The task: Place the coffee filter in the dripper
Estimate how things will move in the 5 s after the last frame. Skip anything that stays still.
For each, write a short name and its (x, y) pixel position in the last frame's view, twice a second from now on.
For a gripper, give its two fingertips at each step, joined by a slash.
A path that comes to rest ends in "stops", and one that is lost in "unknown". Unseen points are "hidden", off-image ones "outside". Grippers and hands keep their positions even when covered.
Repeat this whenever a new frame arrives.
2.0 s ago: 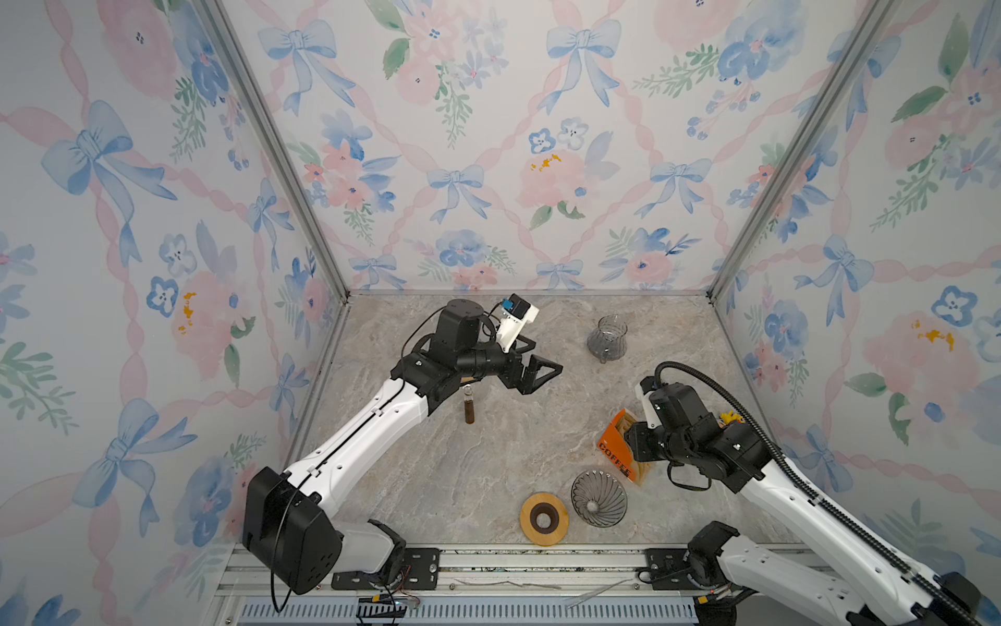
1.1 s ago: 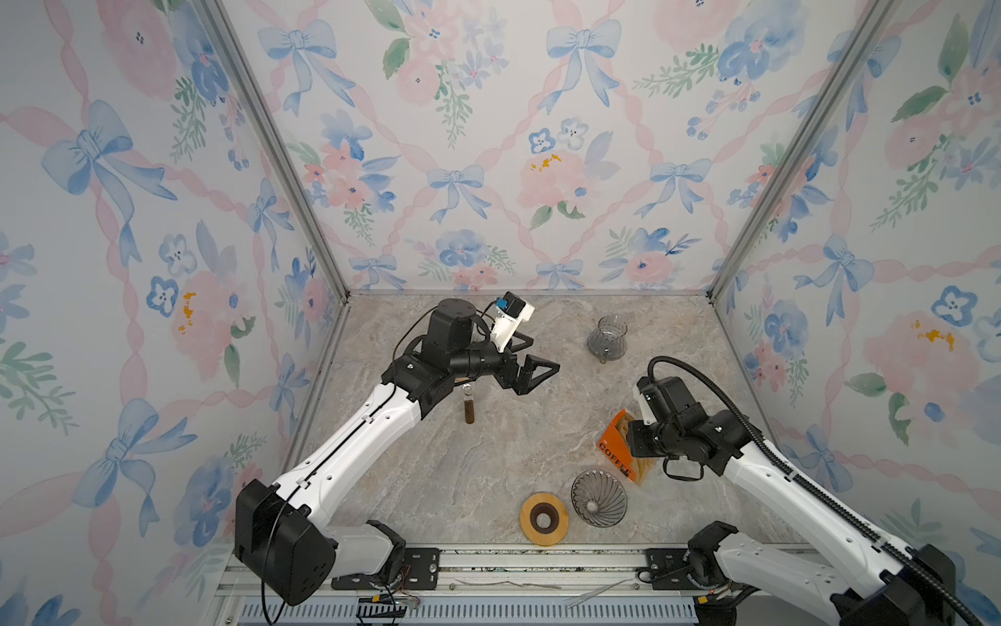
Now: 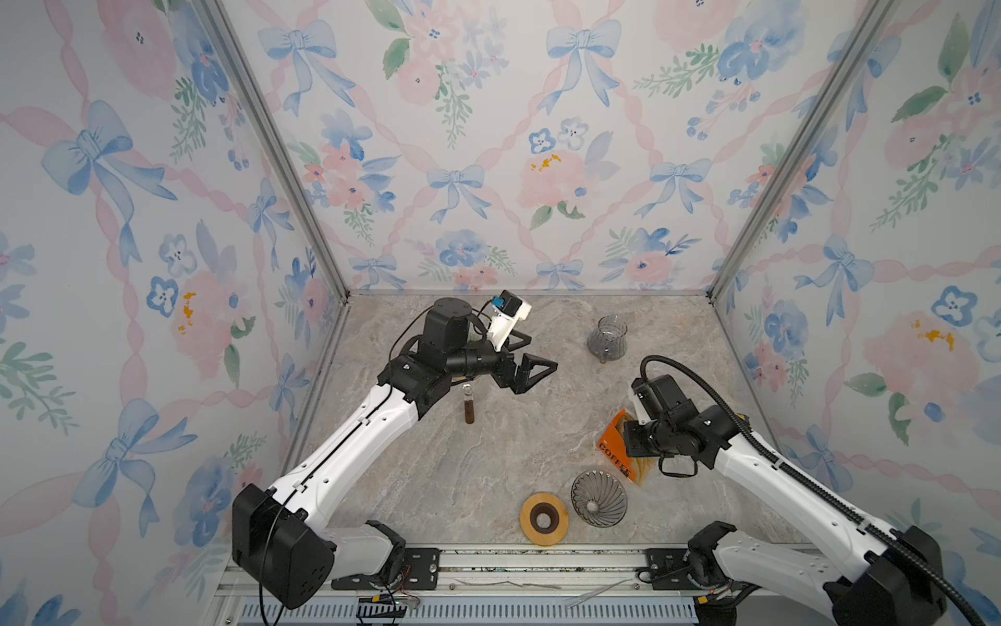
brown paper coffee filter: (633, 443) (635, 440) (635, 429) (619, 400) (570, 363) (523, 344) (486, 338) (465, 344) (465, 353) (468, 363) (468, 363)
robot's left gripper: (531, 341)/(555, 366) (531, 341)/(556, 366) (528, 338)/(552, 364) (516, 330)/(541, 354) (462, 335)/(497, 351) (429, 377)/(468, 386) (419, 387)/(458, 391) (419, 389)/(458, 392) (419, 390)/(458, 392) (421, 391)/(459, 393) (428, 380)/(467, 384)
robot's right gripper: (627, 441)/(630, 441) (635, 437)/(637, 437) (645, 416)/(647, 416) (628, 391)/(629, 391) (573, 353)/(574, 352) (522, 334)/(523, 334) (487, 327)/(488, 327) (469, 333)/(470, 333) (476, 328)/(481, 327) (477, 329)/(483, 328) (490, 327)/(505, 323)

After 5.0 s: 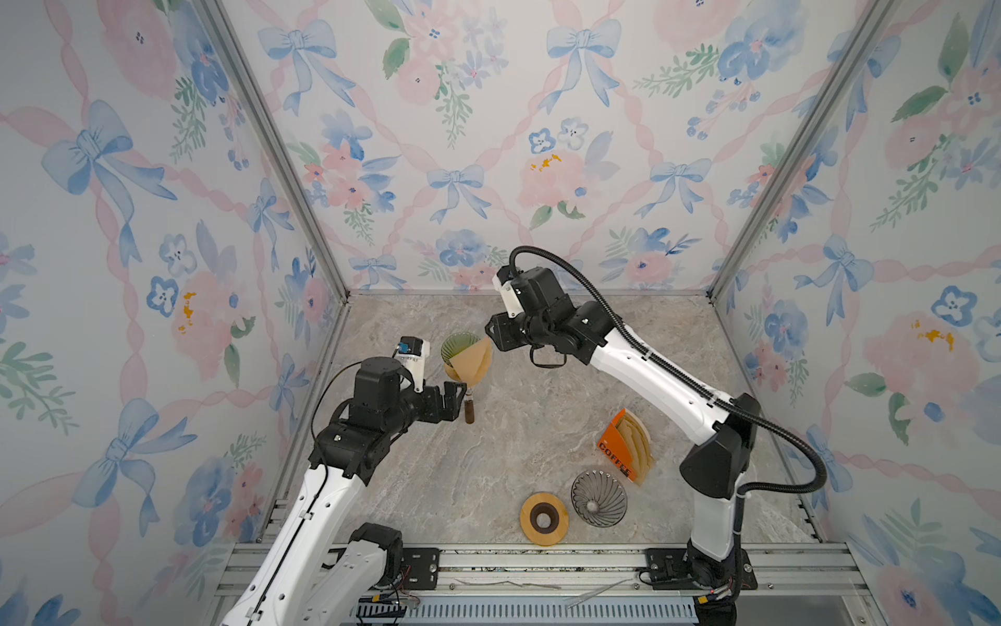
brown paper coffee filter: (468, 363) (472, 357) hidden hidden hidden hidden hidden (460, 346) stops
robot's left gripper: (426, 383)/(465, 387) (446, 359)/(488, 371) (461, 349)/(491, 360) (467, 353)/(486, 361) (469, 342)/(475, 343) (452, 337)/(456, 338) (432, 342)/(450, 343) (443, 340)/(462, 341) (451, 341)/(468, 342) (444, 332)/(460, 333) (421, 334)/(440, 332)
robot's right gripper: (487, 328)/(501, 325) (540, 356)/(574, 345) (589, 395)/(626, 383) (598, 404)/(636, 394) (591, 404)/(629, 393) (565, 405)/(602, 391) (533, 370)/(574, 363) (497, 348)/(538, 342) (472, 342)/(511, 338) (475, 339)/(514, 337) (460, 331)/(499, 328)

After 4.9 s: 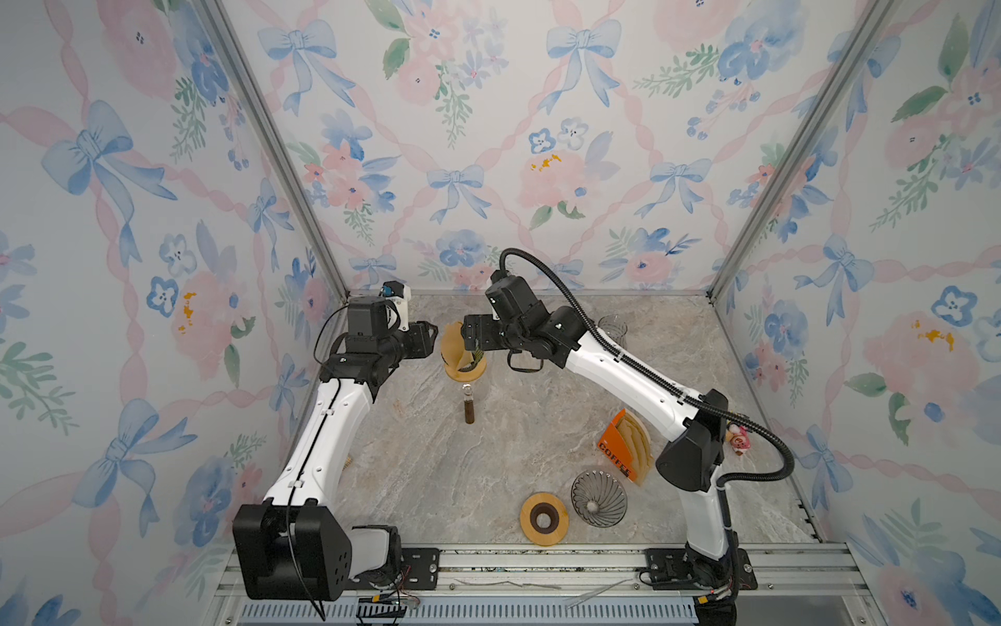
robot's left gripper: (419, 331)/(438, 330) (431, 345)/(452, 342) (429, 349)/(452, 348) (428, 351)/(451, 349) (429, 349)/(452, 347) (429, 349)/(452, 347) (427, 349)/(450, 346) (431, 330)/(455, 329) stops
robot's right gripper: (462, 330)/(501, 328) (464, 342)/(503, 337) (470, 344)/(509, 339) (476, 341)/(515, 337) (479, 346)/(517, 343) (472, 352)/(509, 348) (471, 349)/(508, 346) (468, 338)/(505, 336) stops

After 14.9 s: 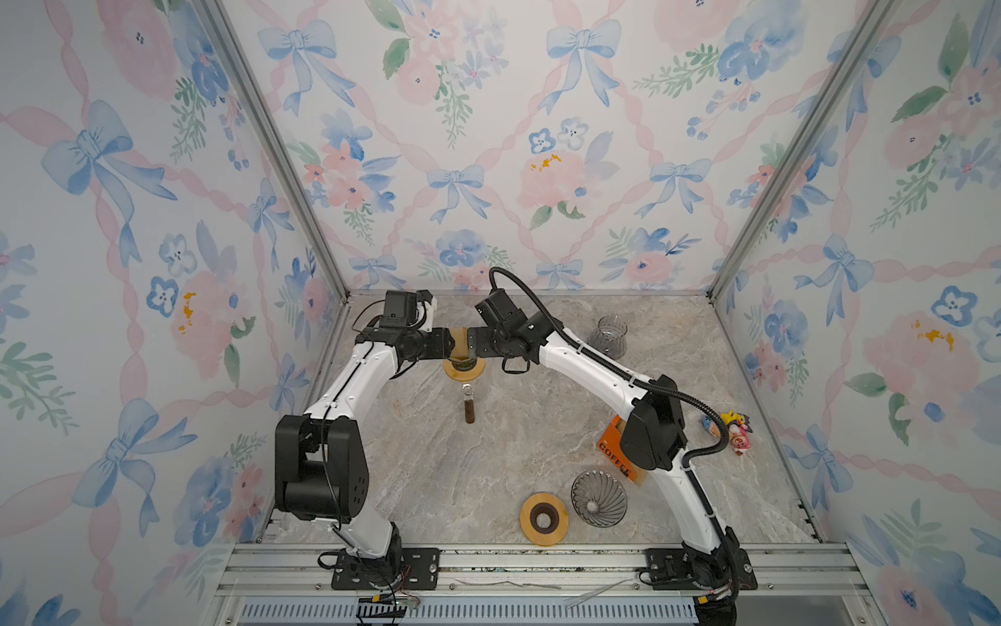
robot's left gripper: (435, 345)/(454, 344) (435, 345)/(455, 344) (439, 339)/(459, 338) (436, 336)/(457, 335) (463, 355)/(485, 359) (506, 356)/(538, 370) (521, 349)/(549, 368) (519, 347)/(548, 367) stops
robot's right gripper: (471, 343)/(507, 341) (470, 342)/(507, 340) (466, 339)/(503, 336) (470, 342)/(507, 336) (509, 377)/(548, 365) (581, 388)/(619, 385) (599, 366)/(626, 367) (602, 351)/(620, 354) (601, 349)/(613, 351) stops

